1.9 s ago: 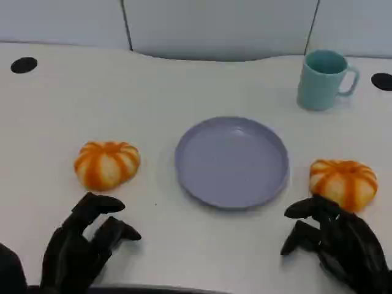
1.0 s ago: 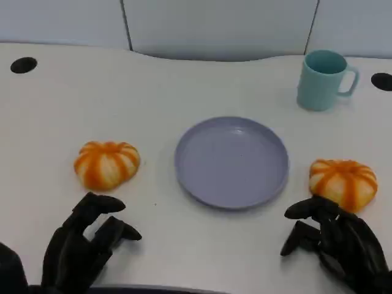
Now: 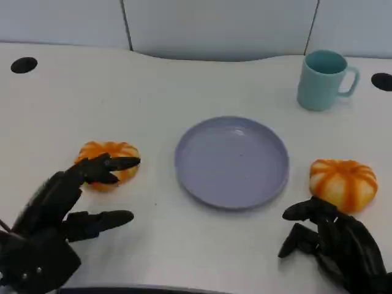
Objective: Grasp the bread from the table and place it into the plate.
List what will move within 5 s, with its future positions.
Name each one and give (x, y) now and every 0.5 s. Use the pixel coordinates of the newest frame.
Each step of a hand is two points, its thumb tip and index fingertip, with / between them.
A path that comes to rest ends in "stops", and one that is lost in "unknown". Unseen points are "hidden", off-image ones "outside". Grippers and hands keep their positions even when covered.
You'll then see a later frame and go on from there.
orange striped bread roll: (107, 165) (107, 165) (107, 165) (107, 165) (107, 165) (107, 165) (108, 166) (108, 172) (108, 176) (113, 165) (124, 148)
left black robot hand: (132, 216)/(139, 161) (118, 200)/(126, 134) (104, 188)/(118, 125) (102, 183)/(113, 127) (109, 183)/(115, 127) (120, 193)/(122, 142) (124, 200)/(125, 149) (123, 198)/(122, 154) (121, 196)/(119, 161) (125, 185)/(121, 153) (134, 168)/(130, 138)
right black robot hand: (280, 256)/(284, 216) (279, 259)/(282, 219) (277, 262)/(281, 222) (278, 266)/(282, 226) (280, 270)/(284, 230) (282, 277)/(287, 236) (285, 283)/(291, 242) (287, 284)/(293, 243) (287, 283)/(294, 242) (284, 281)/(289, 239) (281, 278)/(284, 235)

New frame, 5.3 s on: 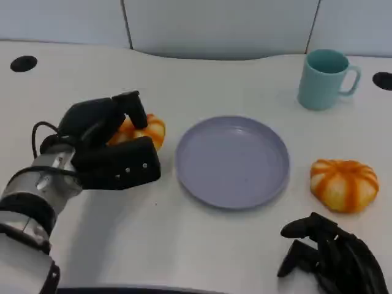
orange striped bread roll: (135, 135) (174, 132) (205, 143) (218, 152) (222, 154) (211, 162) stops
left black robot hand: (145, 156)/(141, 127) (176, 156)/(182, 126) (201, 167)/(214, 141) (215, 175)/(229, 147) (223, 176)/(238, 143) (223, 176)/(248, 123) (218, 161)/(247, 108) (206, 147)/(218, 93) (177, 152)/(183, 101) (150, 176)/(152, 134) (133, 209)/(127, 176)
right black robot hand: (279, 276)/(282, 233) (273, 272)/(276, 230) (265, 268)/(270, 228) (262, 265)/(268, 228) (261, 264)/(267, 228) (262, 263)/(268, 228) (262, 262)/(268, 226) (264, 260)/(270, 223) (269, 258)/(274, 221) stops

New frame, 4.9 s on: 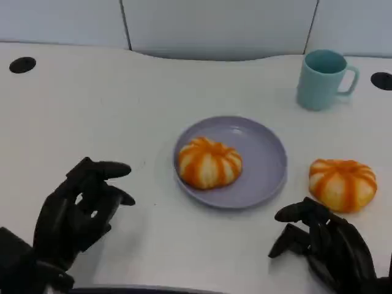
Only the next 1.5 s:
left black robot hand: (134, 203)/(130, 170) (130, 230)/(119, 196) (131, 235)/(117, 200) (134, 230)/(120, 195)
right black robot hand: (269, 257)/(275, 218) (270, 258)/(275, 219) (272, 258)/(277, 220) (278, 254)/(282, 214)

